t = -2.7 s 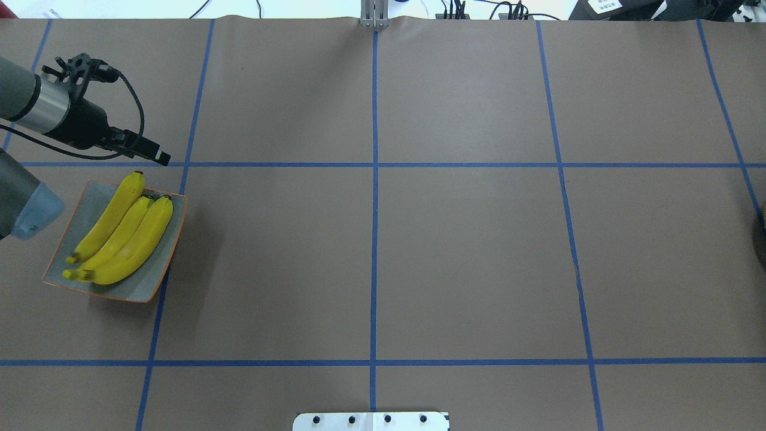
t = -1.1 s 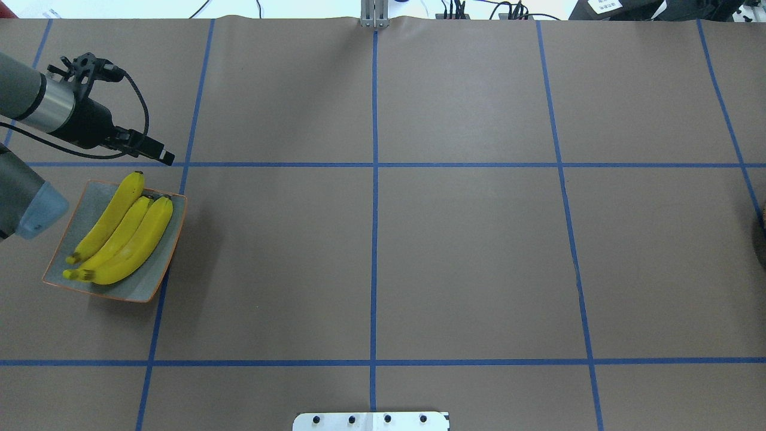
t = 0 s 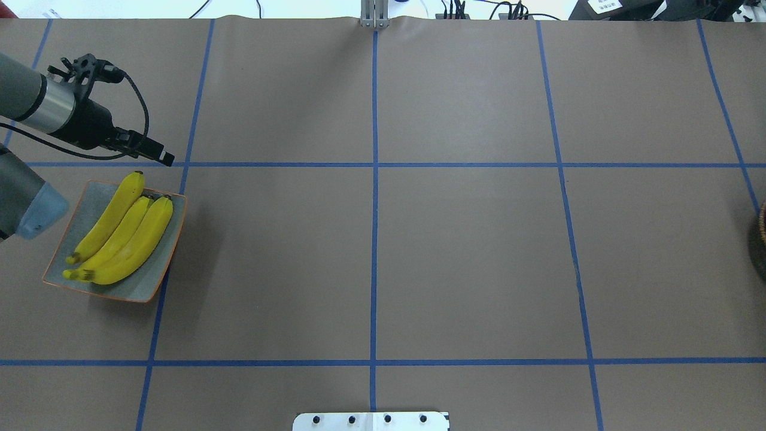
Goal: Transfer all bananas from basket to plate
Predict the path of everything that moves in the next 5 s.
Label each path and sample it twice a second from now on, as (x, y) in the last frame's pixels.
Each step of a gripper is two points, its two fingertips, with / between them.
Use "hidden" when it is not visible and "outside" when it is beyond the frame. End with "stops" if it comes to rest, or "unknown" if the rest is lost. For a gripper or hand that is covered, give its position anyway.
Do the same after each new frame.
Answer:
yellow banana: hidden hidden hidden hidden hidden hidden hidden hidden hidden (737, 93) (659, 87)
robot's left gripper: (144, 155)/(174, 162) (144, 155)/(174, 163) (147, 157)/(178, 166) (148, 158)/(178, 166) (148, 158)/(179, 166) (148, 158)/(179, 166) (150, 160)/(181, 169) (152, 163)/(182, 172) (168, 154)/(200, 158) (195, 139)/(229, 134) (230, 130)/(264, 117)
robot's right gripper: outside outside outside outside outside outside outside outside outside (746, 107)/(759, 115) (658, 84)/(672, 94)

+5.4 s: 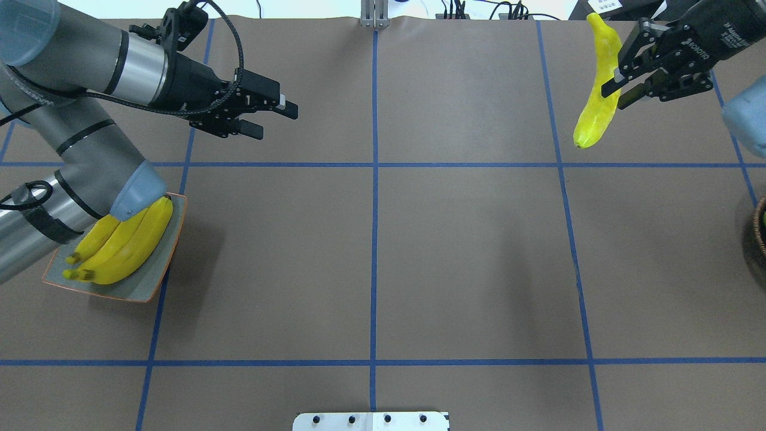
yellow banana: (602, 83) (564, 106) (521, 135) (481, 162) (461, 175) stops
robot's left gripper: (267, 134)/(299, 116) (359, 174)/(395, 160) (398, 187)/(438, 174) (399, 188)/(440, 175) (403, 188)/(443, 174) (408, 200)/(449, 186) (419, 211)/(461, 198) (428, 222)/(470, 211) (440, 229)/(480, 219) stops
robot's right gripper: (605, 94)/(619, 104) (566, 116)/(580, 125) (528, 144)/(542, 151) (478, 172)/(493, 178) (462, 185)/(478, 191) stops

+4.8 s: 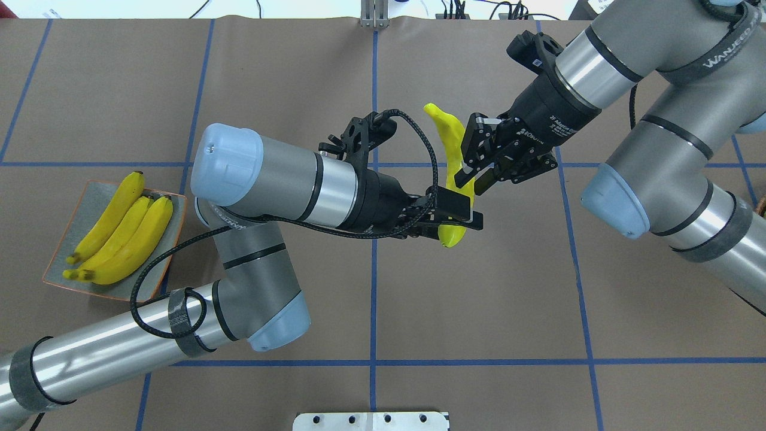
yellow banana: (455, 175) (455, 175) (455, 177) (455, 176) (453, 176) (434, 167) (339, 109) (245, 64) (175, 73) (136, 104) (84, 133)
robot's left gripper: (445, 231)/(481, 222) (445, 230)/(480, 221) (455, 227)/(479, 221) (458, 225)/(476, 220) (456, 226)/(473, 221) (436, 217)/(453, 212) (324, 160)/(337, 162) (222, 110)/(229, 118) (155, 108)/(159, 122) (117, 121)/(120, 139) (57, 133)/(58, 153)
robot's right gripper: (458, 185)/(474, 191) (458, 185)/(474, 191) (457, 186)/(473, 192) (457, 187)/(474, 193) (446, 174)/(491, 191) (467, 147)/(513, 169) (503, 118)/(547, 143) (515, 107)/(559, 134) (517, 106)/(561, 133) (527, 103)/(570, 131) (536, 108)/(578, 136)

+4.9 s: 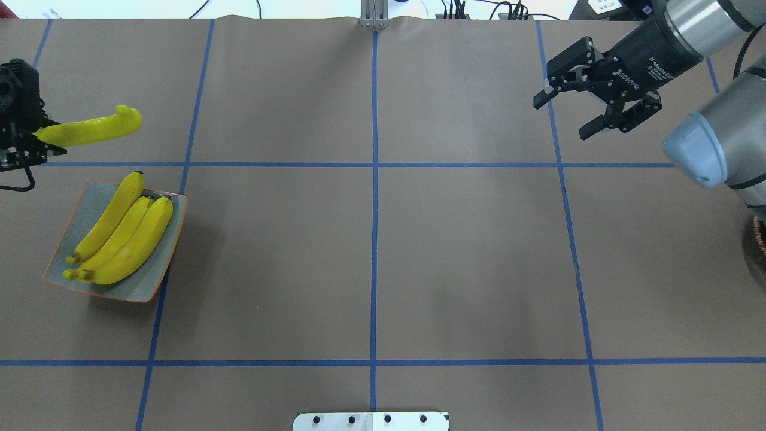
yellow banana: (86, 131) (68, 149) (73, 162) (75, 186) (84, 205) (93, 215) (97, 221) (99, 224) (95, 225) stops
robot's left gripper: (65, 132)/(66, 152) (35, 146)/(34, 166) (42, 157)/(40, 177) (44, 179)/(41, 198) (53, 199)/(50, 218) (63, 208)/(59, 227) (67, 213)/(63, 232) (70, 218)/(67, 239) (70, 208)/(65, 254) (70, 205)/(64, 253) (53, 198)/(43, 249)
robot's right gripper: (535, 107)/(578, 135) (544, 100)/(587, 127) (613, 108)/(656, 121) (656, 115)/(698, 123) (666, 121)/(708, 130) stops

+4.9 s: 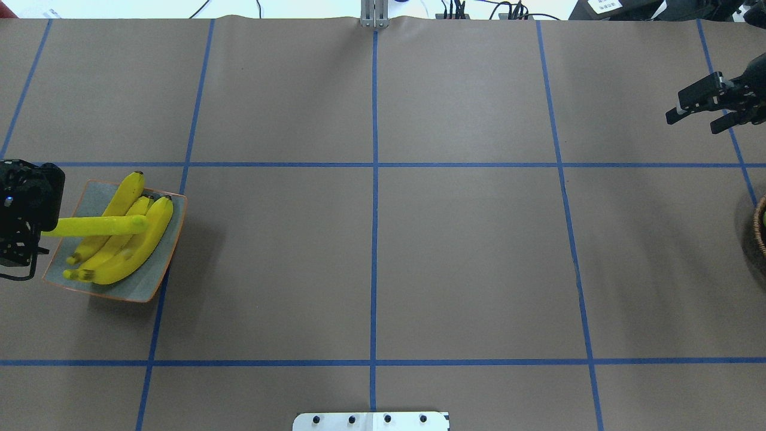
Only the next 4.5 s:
robot's left gripper: (55, 199)/(46, 250) (42, 167)/(38, 220) outside/(8, 151) outside outside outside outside outside outside outside
robot's right gripper: (670, 121)/(712, 129) (681, 133)/(723, 137) (732, 157)/outside outside outside outside outside outside outside outside

